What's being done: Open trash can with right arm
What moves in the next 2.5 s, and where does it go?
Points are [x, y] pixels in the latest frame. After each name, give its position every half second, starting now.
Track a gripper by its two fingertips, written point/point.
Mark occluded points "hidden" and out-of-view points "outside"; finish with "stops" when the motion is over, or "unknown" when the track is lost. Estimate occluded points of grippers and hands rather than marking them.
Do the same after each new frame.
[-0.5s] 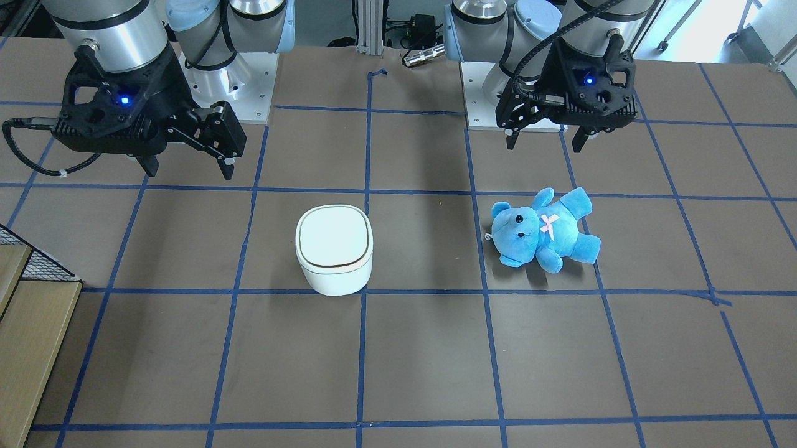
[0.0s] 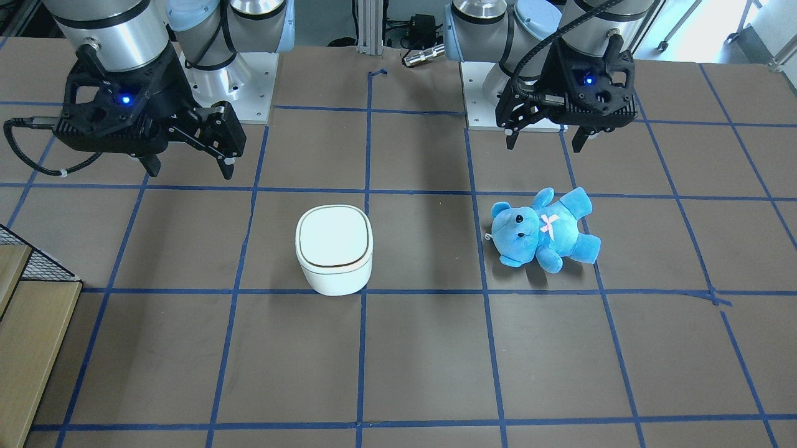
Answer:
left gripper: [156, 174]/[228, 178] [197, 179]/[227, 180] [280, 195]/[289, 195] [306, 221]/[311, 221] stops

